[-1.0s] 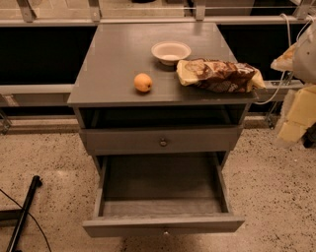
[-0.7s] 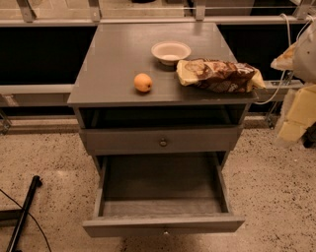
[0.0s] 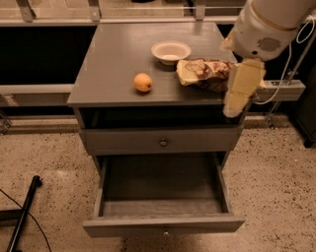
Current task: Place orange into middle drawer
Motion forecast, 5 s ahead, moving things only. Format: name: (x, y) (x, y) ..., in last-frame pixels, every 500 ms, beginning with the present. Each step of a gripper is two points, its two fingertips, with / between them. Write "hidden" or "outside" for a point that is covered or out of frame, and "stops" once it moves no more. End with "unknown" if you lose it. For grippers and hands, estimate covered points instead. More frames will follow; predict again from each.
orange: (143, 83) (143, 83) (143, 83) (143, 83) (143, 83) (144, 83) (146, 85) (147, 81) (149, 78) (149, 89) (151, 112)
robot gripper: (230, 114)/(222, 47) (189, 103)/(183, 50) (165, 99)/(159, 53) (153, 98)/(148, 58) (144, 98)/(142, 59) (141, 97)/(140, 66) (144, 96)/(144, 75) (146, 94)/(145, 71) (148, 93)/(146, 67) (147, 104)/(146, 79) (146, 125)/(148, 102)

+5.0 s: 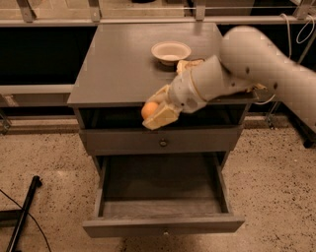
orange: (151, 112) (152, 129) (155, 138) (157, 149) (160, 161) (164, 173) (168, 186) (172, 190) (176, 195) (174, 194) (172, 193)
robot gripper: (146, 125)/(148, 102) (147, 142)/(147, 120) (149, 150)/(150, 128) (151, 160)/(152, 140) (154, 172)/(155, 152) (158, 183)/(160, 165) (162, 194)/(164, 177) (167, 199)/(168, 182) (171, 204)/(172, 188) (171, 205)/(172, 184) (171, 206)/(172, 181)

